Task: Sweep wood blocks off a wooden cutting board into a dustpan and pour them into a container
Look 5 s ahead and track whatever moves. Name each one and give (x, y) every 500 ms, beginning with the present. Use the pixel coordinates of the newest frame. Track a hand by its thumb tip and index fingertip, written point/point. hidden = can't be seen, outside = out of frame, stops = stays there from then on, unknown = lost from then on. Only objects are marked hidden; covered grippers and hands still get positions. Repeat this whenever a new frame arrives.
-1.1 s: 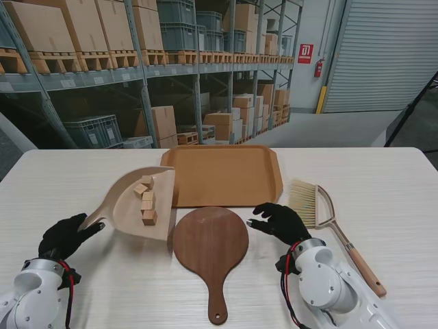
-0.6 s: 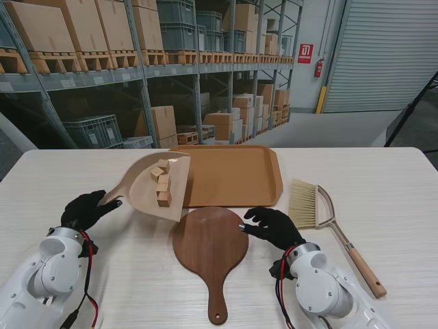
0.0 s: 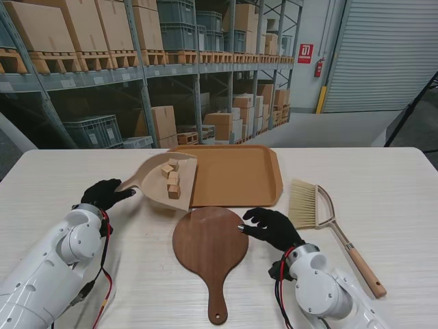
beige dustpan: (164, 180) (170, 178) (169, 175) (162, 171) (144, 170) (122, 182) (116, 199) (118, 209) (119, 216) stops
small wood block: (173, 164) (180, 162) (194, 165) (208, 167) stops
small wood block: (168, 171) (172, 168) (185, 170) (204, 174) stops
small wood block: (174, 178) (181, 174) (201, 175) (214, 175) stops
small wood block: (172, 184) (179, 181) (199, 181) (214, 183) stops
small wood block: (174, 192) (178, 188) (188, 187) (201, 184) stops
left hand: (134, 192)/(120, 182) (140, 183)/(127, 172) (140, 178)/(129, 165) (132, 174)/(121, 160) (112, 179)/(99, 166) (88, 195)/(73, 184) (83, 215)/(68, 205) (86, 230)/(69, 220) (87, 242)/(68, 230) (94, 237)/(77, 225) (136, 209)/(126, 196)
right hand: (239, 228)/(244, 218) (238, 228)/(243, 219) (238, 228)/(243, 219) (237, 228)/(242, 219) (237, 228)/(242, 219) (237, 228)/(242, 219) (237, 229)/(242, 220) (237, 230)/(242, 220) (237, 231)/(242, 221) (237, 230)/(242, 221) (238, 219)/(243, 209)

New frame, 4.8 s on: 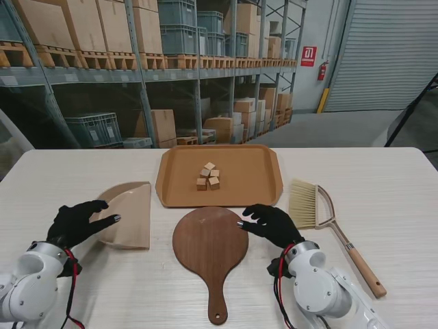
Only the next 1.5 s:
left hand: (119, 218)/(107, 205) (168, 192)/(163, 179) (195, 193)/(192, 185) (200, 196)/(197, 190)
right hand: (238, 223)/(244, 214) (237, 210)/(243, 200) (233, 216)/(241, 207) (235, 218)/(242, 208)

